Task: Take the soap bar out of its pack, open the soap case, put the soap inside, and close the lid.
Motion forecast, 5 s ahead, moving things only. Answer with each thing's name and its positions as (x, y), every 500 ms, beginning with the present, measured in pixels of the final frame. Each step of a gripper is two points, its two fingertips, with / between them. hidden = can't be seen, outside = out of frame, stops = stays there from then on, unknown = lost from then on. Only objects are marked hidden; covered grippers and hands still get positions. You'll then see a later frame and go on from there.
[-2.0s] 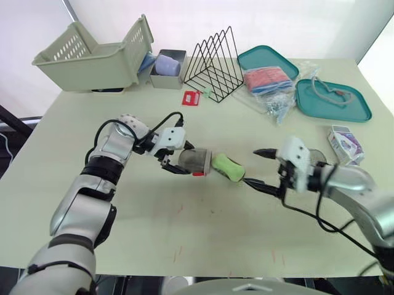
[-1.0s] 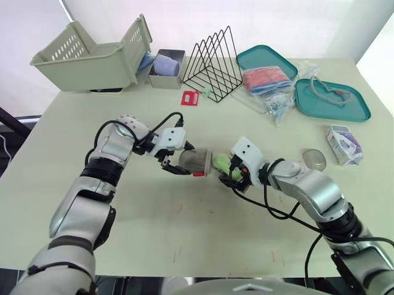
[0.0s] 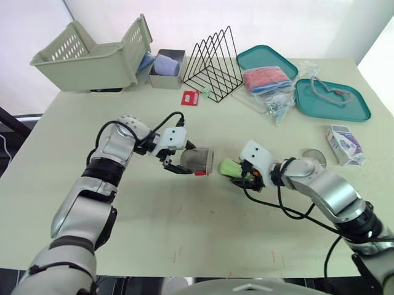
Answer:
green soap bar: (235, 170) (239, 170) (233, 165) (233, 164) (232, 164) (232, 167) (224, 166) (225, 165) (225, 165) (225, 162) (228, 162)
translucent grey soap case with red latch: (197, 161) (203, 162) (207, 162) (212, 163) (216, 164) (218, 168) (220, 167) (222, 165) (222, 165) (223, 163) (225, 162)
left gripper: (193, 173)/(199, 151) (199, 173)/(205, 151) (202, 174)/(208, 151) (208, 175)/(213, 152) (213, 176)/(218, 153) (214, 179)/(219, 157) (215, 178)/(221, 155) (217, 178)/(222, 154) (218, 178)/(223, 154) (218, 175)/(223, 152) (221, 176)/(226, 151)
right gripper: (228, 179)/(237, 162) (237, 181)/(242, 162) (233, 176)/(238, 157) (232, 176)/(236, 156) (231, 175)/(234, 156) (233, 179)/(236, 159) (244, 184)/(247, 155) (252, 173)/(252, 170) (242, 171)/(243, 168) (251, 169)/(252, 166) (254, 180)/(261, 170)

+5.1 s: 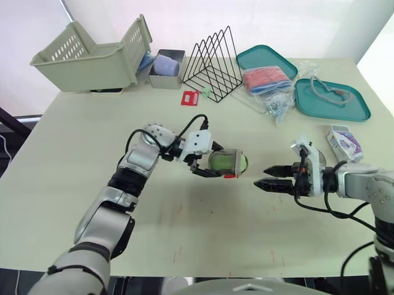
green soap bar: (228, 162) (235, 160) (241, 158) (242, 157) (243, 156) (244, 153) (249, 155) (254, 157) (258, 159) (262, 160) (265, 162)
translucent grey soap case with red latch: (226, 162) (232, 161) (238, 159) (239, 158) (239, 157) (241, 154) (246, 156) (250, 158) (255, 160) (258, 162) (262, 164)
left gripper: (222, 176)/(227, 151) (228, 175)/(232, 149) (234, 173)/(238, 146) (235, 171)/(239, 145) (236, 171)/(239, 144) (236, 168)/(238, 139) (232, 163)/(233, 135) (227, 159)/(227, 131) (230, 159)/(229, 132) (243, 166)/(241, 138) (256, 172)/(253, 145)
right gripper: (254, 183)/(263, 171) (244, 173)/(254, 168) (235, 163)/(244, 165) (231, 161)/(240, 164) (230, 162)/(239, 164) (234, 160)/(242, 163) (239, 163)/(246, 164) (244, 166)/(251, 165) (249, 168)/(255, 164) (254, 169)/(259, 161) (259, 170)/(263, 157)

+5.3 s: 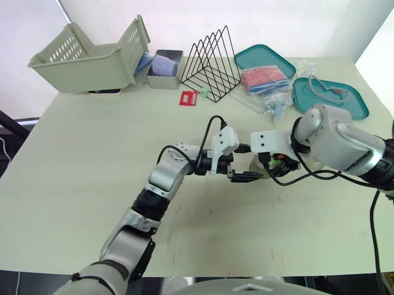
green soap bar: (267, 162) (267, 162) (267, 162) (267, 162) (267, 162) (267, 161) (265, 160) (260, 158) (255, 162) stops
translucent grey soap case with red latch: (265, 165) (264, 165) (264, 165) (264, 165) (265, 164) (264, 163) (263, 162) (259, 160) (255, 164) stops
left gripper: (264, 176)/(260, 149) (266, 175)/(262, 148) (267, 175)/(265, 148) (268, 173)/(266, 149) (267, 170)/(265, 153) (266, 170)/(264, 153) (264, 170)/(262, 152) (257, 167)/(255, 150) (253, 171)/(251, 154) stops
right gripper: (262, 171)/(265, 155) (262, 171)/(265, 155) (262, 171)/(265, 155) (262, 171)/(265, 155) (262, 172)/(265, 154) (261, 180)/(264, 152) (262, 180)/(267, 150) (270, 174)/(277, 147) (353, 173)/(380, 160) outside (370, 171)/(384, 160)

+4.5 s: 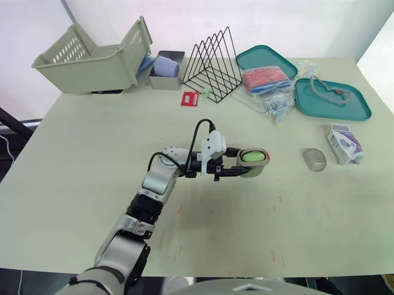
clear soap case lid: (315, 160) (315, 160) (315, 160) (316, 160) (316, 160) (315, 159) (315, 159) (287, 146) (267, 148) (266, 153) (265, 152)
left gripper: (251, 170)/(249, 152) (251, 171)/(249, 153) (255, 171)/(254, 154) stops
right gripper: outside (370, 171)/(384, 160) (333, 150)/(337, 148) (311, 157)/(314, 154) (307, 162)/(310, 155) (308, 162)/(312, 155) (309, 162)/(315, 154) (288, 156)/(291, 138) (270, 159)/(270, 138) (270, 163)/(269, 143) (268, 163)/(267, 143)

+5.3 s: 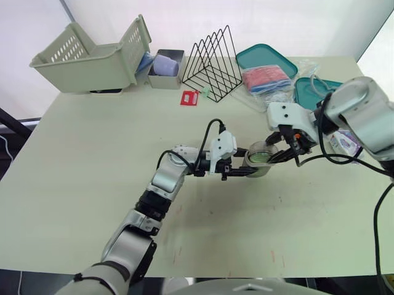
clear soap case lid: (263, 152) (260, 154) (259, 154) (259, 154) (258, 155) (257, 155) (256, 156) (256, 156) (257, 156) stops
right gripper: (267, 162)/(265, 143) (262, 163)/(261, 144) (260, 163)/(259, 144) (259, 168)/(259, 144) (261, 175)/(262, 145) (278, 171)/(278, 142) (275, 163)/(276, 141) (256, 158)/(257, 145) (237, 152)/(238, 149) (234, 155)/(235, 151) (233, 157)/(234, 154)

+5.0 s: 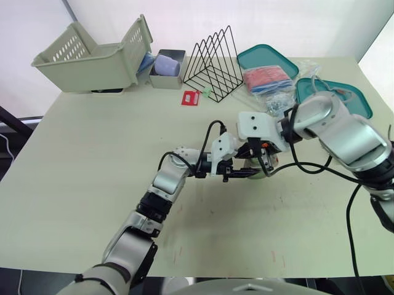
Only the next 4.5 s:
right gripper: (233, 157)/(234, 154) (236, 155)/(237, 152) (243, 152)/(244, 149) (246, 154)/(247, 150) (252, 150)/(253, 147) (261, 148)/(261, 146) (268, 147)/(269, 145) (266, 148)/(267, 145) (262, 151)/(262, 148) (257, 154)/(258, 151)

